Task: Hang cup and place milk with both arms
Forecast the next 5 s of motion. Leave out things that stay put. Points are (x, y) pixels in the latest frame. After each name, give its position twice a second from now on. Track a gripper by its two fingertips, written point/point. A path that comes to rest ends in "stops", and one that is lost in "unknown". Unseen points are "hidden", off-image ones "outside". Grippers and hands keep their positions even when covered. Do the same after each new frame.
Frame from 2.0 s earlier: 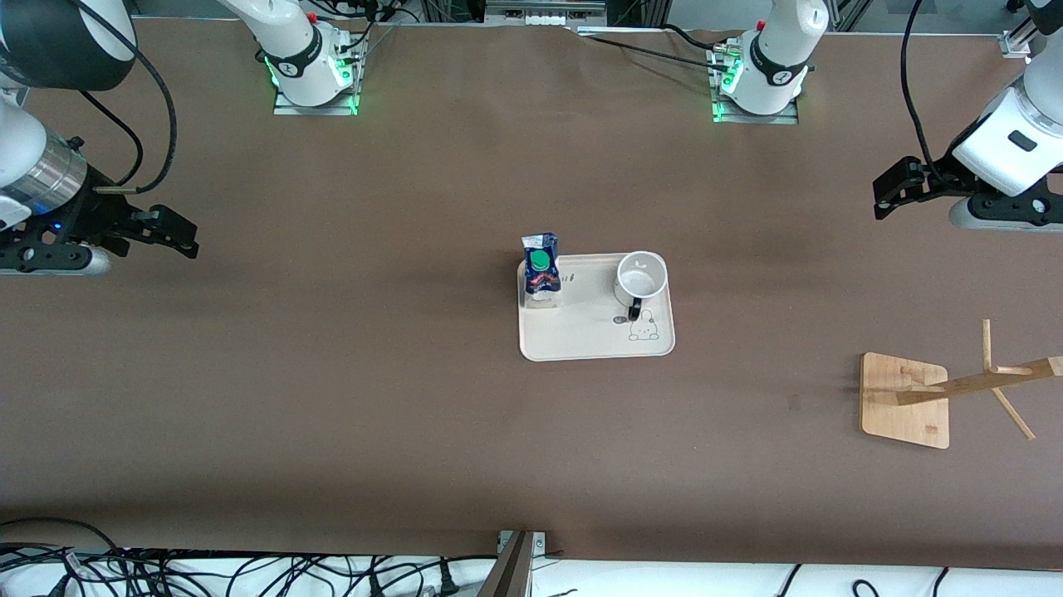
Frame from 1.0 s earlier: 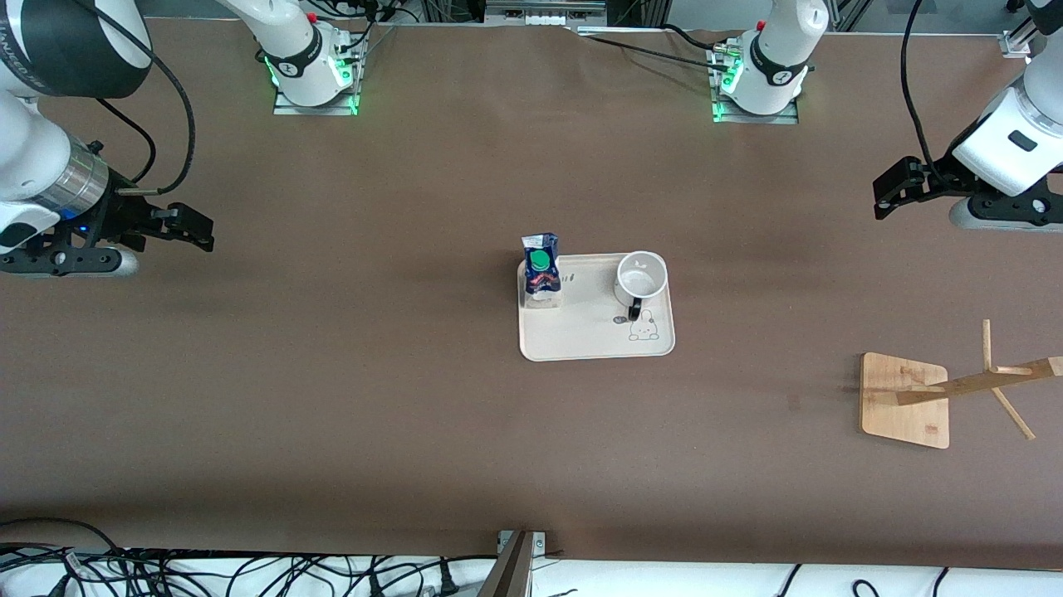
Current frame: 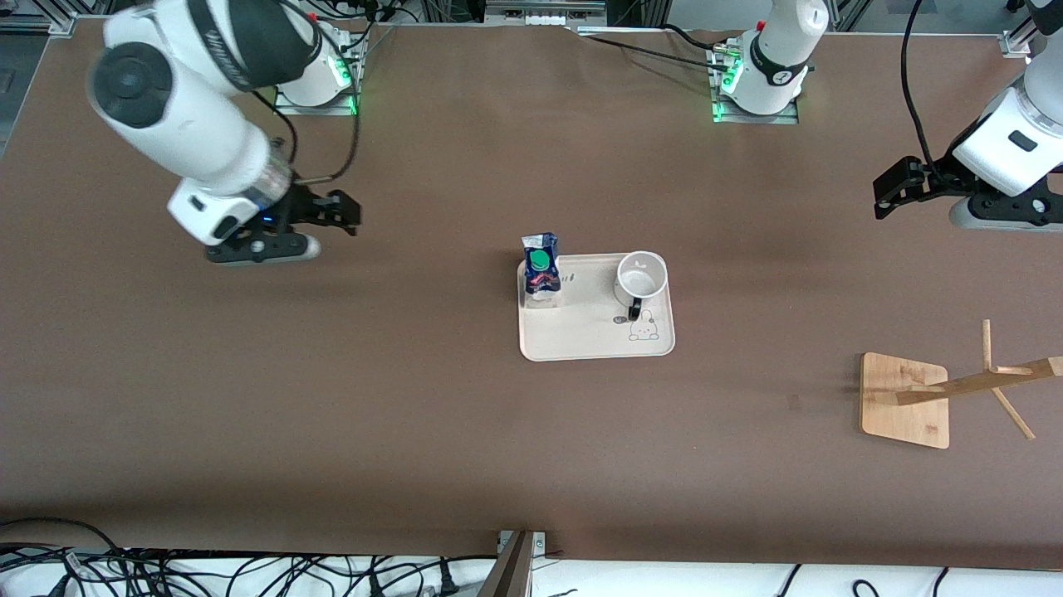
blue and white milk carton: (541, 270) (541, 270) (541, 270) (538, 273) (530, 279) (484, 276) (348, 302) (304, 307) (288, 306) stops
robot's left gripper: (880, 213)/(951, 216) (880, 213)/(951, 216) (881, 213)/(952, 216) (882, 213)/(953, 216) (883, 214)/(954, 216) (879, 214)/(949, 217) (818, 220)/(885, 229) (690, 259)/(748, 260) (608, 283)/(657, 283) (603, 277)/(626, 276) (612, 281)/(615, 281)
robot's right gripper: (295, 236)/(352, 231) (441, 247)/(493, 251) (513, 256)/(562, 262) (519, 258)/(564, 264) (524, 270)/(541, 272) (490, 262)/(502, 263) (333, 298)/(346, 296) (236, 299)/(249, 296) (251, 294)/(264, 291) (264, 305)/(275, 303) (255, 307)/(284, 303)

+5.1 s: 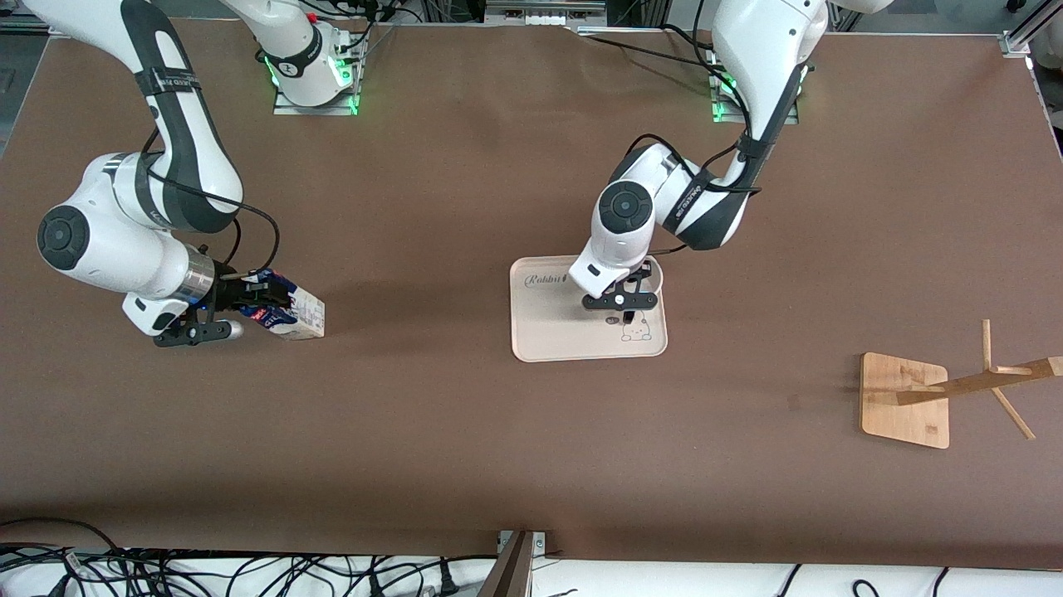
white smiley mug: (635, 282) (716, 293) (818, 306) (912, 317) (938, 321) (962, 325) (984, 330) (1001, 332) (977, 347) (972, 372) (972, 382)
robot's left gripper: (611, 283)/(614, 282) (681, 286)/(684, 286) (828, 318)/(832, 318) (896, 307)/(900, 307) (926, 311)/(930, 311) (943, 320)/(947, 320) (965, 329)/(970, 329) (985, 328)/(990, 328) (970, 330)/(1001, 328) (945, 322)/(1009, 320) (915, 292)/(981, 296)
robot's right gripper: (251, 308)/(285, 303) (213, 297)/(261, 291) (148, 242)/(206, 236) (114, 209)/(178, 202) (109, 221)/(174, 215) stops

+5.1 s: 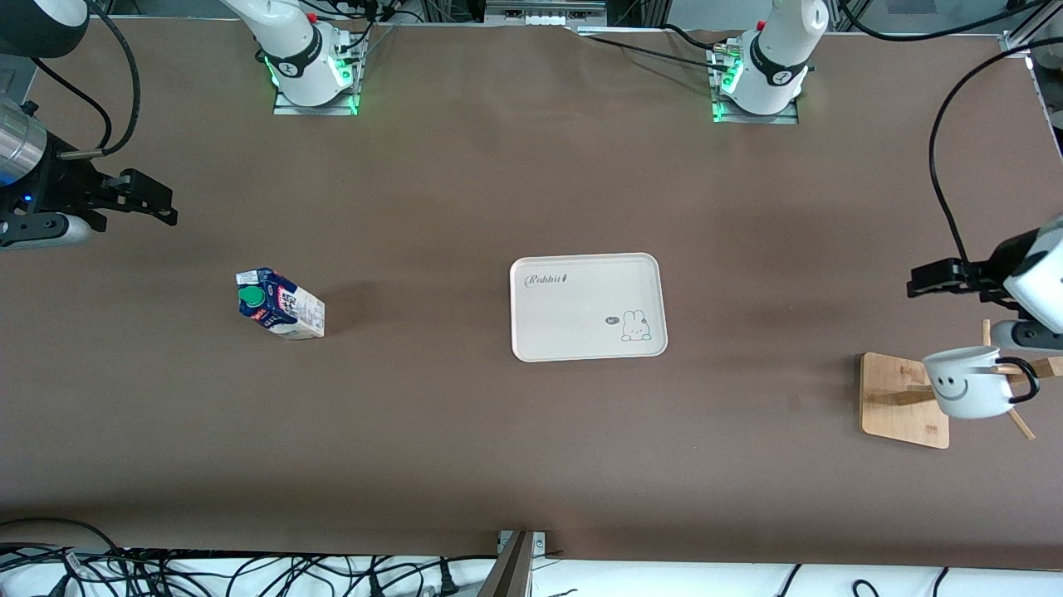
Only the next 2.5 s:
robot's left gripper: (910, 289)/(977, 294) (889, 268)/(958, 275) (875, 232)/(944, 235) stops

